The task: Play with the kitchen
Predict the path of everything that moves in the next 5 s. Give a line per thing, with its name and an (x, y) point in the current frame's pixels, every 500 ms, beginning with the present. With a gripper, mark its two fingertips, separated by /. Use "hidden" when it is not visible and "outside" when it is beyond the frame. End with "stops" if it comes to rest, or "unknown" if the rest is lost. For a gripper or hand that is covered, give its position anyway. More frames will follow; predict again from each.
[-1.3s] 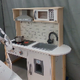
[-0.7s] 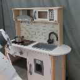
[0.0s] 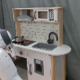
white toy oven door: hidden hidden hidden hidden hidden hidden hidden (3, 69) (1, 69) (1, 69) (1, 69)
white robot gripper: (16, 58)/(15, 59) (17, 58)/(16, 59) (16, 58)/(15, 59) (15, 58)/(14, 59) (14, 59)/(12, 60) (10, 59)/(9, 60) (7, 60)/(6, 61) (4, 60)/(3, 61) (2, 60)/(1, 61) outside outside

